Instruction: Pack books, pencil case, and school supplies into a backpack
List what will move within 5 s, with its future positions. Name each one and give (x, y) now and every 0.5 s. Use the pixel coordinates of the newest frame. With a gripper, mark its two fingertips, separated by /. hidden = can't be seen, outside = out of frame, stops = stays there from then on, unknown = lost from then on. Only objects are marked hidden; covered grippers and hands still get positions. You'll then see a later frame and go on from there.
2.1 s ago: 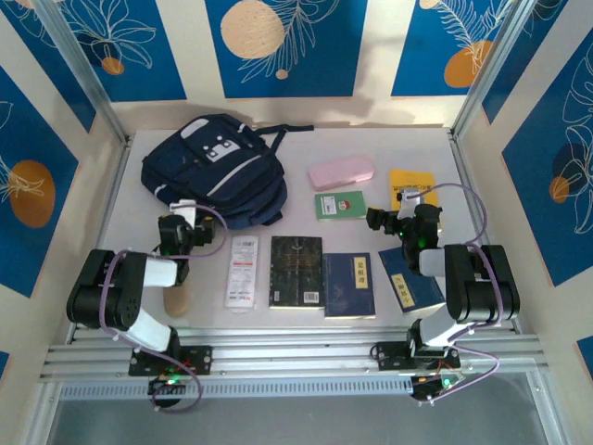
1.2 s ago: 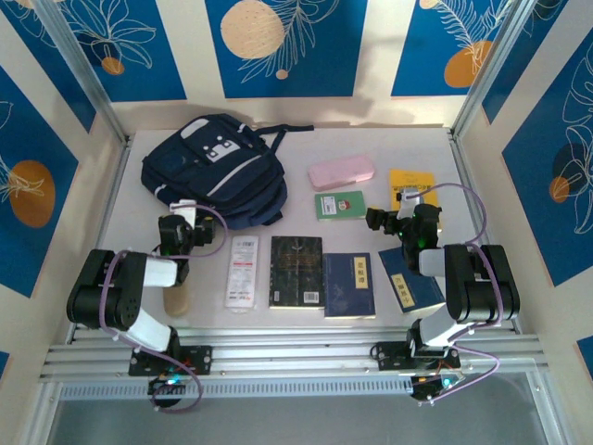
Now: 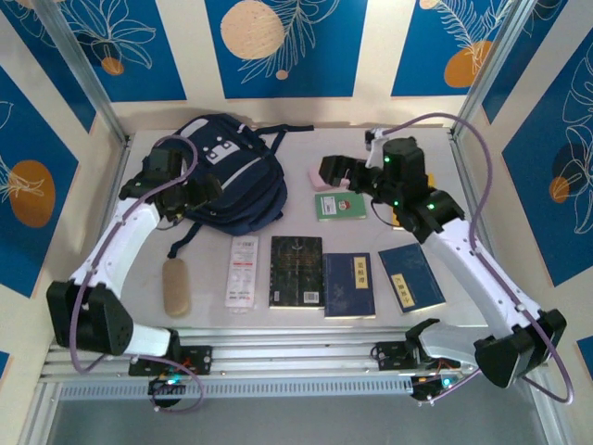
navy backpack: (215, 172) (215, 172) (218, 172) (220, 173) (220, 173) (220, 174) (225, 175) (232, 176) (249, 183) (287, 197) (287, 197)
robot's left gripper: (185, 206)/(215, 190) (204, 205)/(217, 189) (215, 200)/(215, 200) (209, 167)/(209, 167) (216, 160)/(237, 142) (237, 180)/(254, 170) (252, 184)/(252, 184) (247, 163)/(247, 163) (278, 152)/(278, 152) (313, 169)/(327, 159) (244, 172)/(263, 161)
robot's right gripper: (332, 154)/(362, 162) (328, 180)/(348, 190) (331, 186)/(345, 194) (339, 191)/(352, 198) (307, 199)/(326, 208) (295, 204)/(316, 208) (295, 206)/(317, 210) (319, 202)/(343, 208) (340, 214)/(359, 220) (313, 231)/(330, 231) (293, 253)/(304, 249)

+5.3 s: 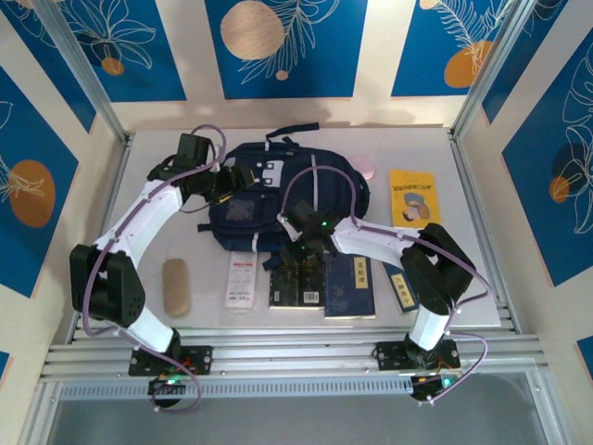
navy backpack: (287, 197) (287, 197) (287, 197) (287, 197) (286, 197) (284, 197) (280, 196) (276, 194) (273, 197) (269, 203) (265, 210)
pink pencil case: (341, 172) (341, 172) (341, 172) (341, 172) (341, 172) (341, 172) (341, 172) (341, 172) (343, 174) (347, 178) (351, 181)
small green notebook: hidden hidden hidden hidden hidden hidden hidden hidden (343, 209) (349, 216) (355, 224)
robot's left gripper: (232, 192)/(251, 181) (230, 192)/(248, 181) (231, 196)/(248, 184) (228, 241)/(242, 221) (241, 252)/(251, 234) (245, 248)/(253, 235) (246, 240)/(246, 240) (235, 235)/(235, 235) (225, 232)/(225, 232) (206, 198)/(210, 193) (203, 247)/(216, 228)
robot's right gripper: (292, 249)/(303, 244) (294, 251)/(302, 245) (296, 248)/(298, 247) (296, 247)/(297, 247) (292, 248)/(292, 248) (293, 248)/(293, 248) (300, 250)/(300, 250) (320, 243)/(320, 243) (342, 232)/(343, 232) (302, 252)/(302, 252) (267, 266)/(267, 266)

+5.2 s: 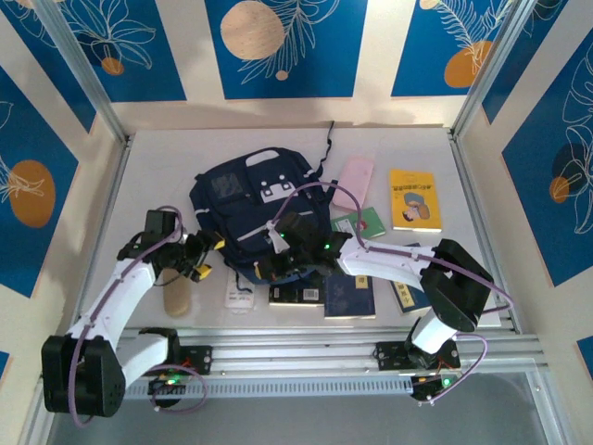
navy backpack: (263, 213) (263, 213) (262, 213) (261, 213) (257, 210) (252, 211) (245, 220) (242, 224) (242, 224) (243, 222) (246, 218)
robot's left gripper: (211, 265)/(222, 244) (227, 256)/(232, 246) (231, 254)/(234, 249) (228, 247)/(228, 247) (223, 247)/(223, 247) (212, 233)/(219, 227) (208, 248)/(222, 231) (215, 276)/(226, 255) (220, 276)/(226, 266) (218, 261)/(218, 261) (216, 250)/(216, 250)
robot's right gripper: (261, 264)/(261, 264) (259, 264)/(259, 264) (260, 265)/(260, 265) (269, 267)/(269, 267) (293, 265)/(293, 265) (296, 257)/(296, 257) (253, 272)/(253, 271) (251, 275)/(251, 275) (251, 278)/(251, 278) (256, 277)/(256, 277) (271, 268)/(271, 268)

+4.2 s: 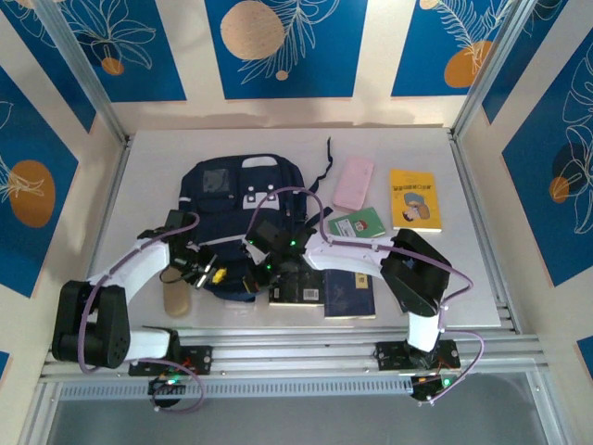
navy backpack: (242, 224) (244, 221) (246, 218) (245, 216) (243, 212) (241, 208) (242, 204) (244, 202) (243, 198) (240, 191) (237, 184)
robot's left gripper: (223, 275)/(223, 275) (217, 253)/(217, 253) (214, 245)/(214, 245) (212, 239)/(212, 239) (213, 231)/(213, 231) (217, 228)/(217, 228) (230, 221)/(230, 221) (232, 216)/(232, 216) (231, 213)/(231, 213) (228, 207)/(229, 206) (208, 199)/(227, 190)
robot's right gripper: (252, 280)/(252, 280) (260, 272)/(260, 272) (277, 265)/(277, 265) (302, 245)/(302, 245) (314, 222)/(314, 222) (303, 199)/(308, 200) (314, 190)/(337, 194) (291, 183)/(308, 204) (261, 197)/(269, 214) (252, 177)/(253, 178) (260, 162)/(262, 163)

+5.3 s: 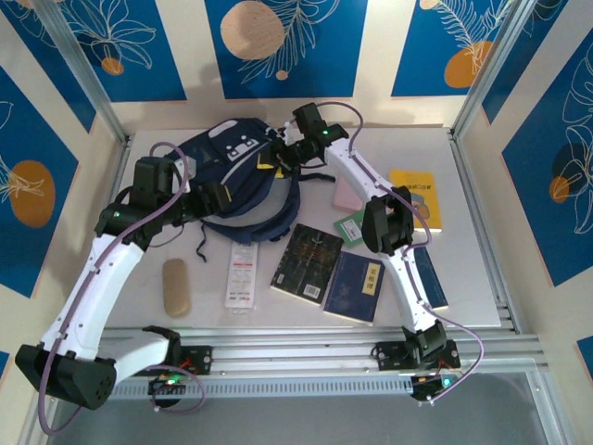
tan glasses case: (176, 287) (176, 287) (176, 287) (176, 287) (176, 287) (178, 286) (186, 278) (194, 271) (200, 263) (205, 254) (205, 251)
robot's left gripper: (206, 203)/(226, 195) (201, 214)/(224, 207) (183, 236)/(215, 227) (192, 261)/(222, 253) (159, 271)/(194, 260) (163, 286)/(194, 272) (177, 282)/(192, 273) (182, 272)/(195, 259) (193, 256)/(201, 238) (198, 257)/(205, 238) (199, 254)/(206, 235)
robot's right gripper: (262, 162)/(269, 168) (280, 155)/(303, 159) (295, 175)/(322, 177) (295, 223)/(318, 228) (268, 240)/(290, 243) (270, 236)/(291, 239) (271, 236)/(291, 239) (266, 235)/(286, 240) (234, 243)/(250, 246) (208, 249)/(222, 249) (203, 248)/(213, 249)

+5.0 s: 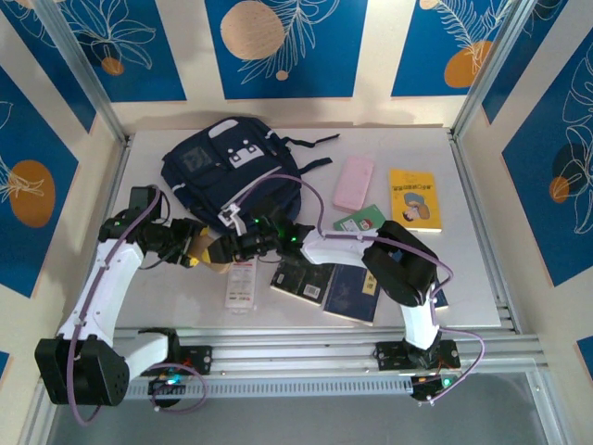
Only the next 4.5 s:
navy backpack: (233, 179) (233, 179) (233, 179) (233, 179) (233, 179) (234, 178) (230, 175) (222, 171) (221, 172) (230, 174)
tan glasses case: (205, 251) (223, 243) (271, 218) (299, 212) (326, 206) (336, 204) (321, 198) (296, 187) (271, 178) hidden
robot's left gripper: (199, 254)/(206, 235) (198, 248)/(211, 220) (207, 207)/(233, 197) (230, 194)/(254, 199) (246, 183)/(263, 186) (261, 184)/(261, 184) (225, 134)/(225, 134) (208, 117)/(208, 117) (210, 122)/(210, 122) (216, 121)/(216, 121)
robot's right gripper: (203, 249)/(213, 249) (227, 237)/(234, 240) (276, 213)/(282, 217) (340, 188)/(347, 193) (343, 200)/(350, 205) (343, 200)/(350, 206) (342, 202)/(350, 207) (315, 181)/(323, 185) (273, 171)/(280, 175) (207, 179)/(222, 186)

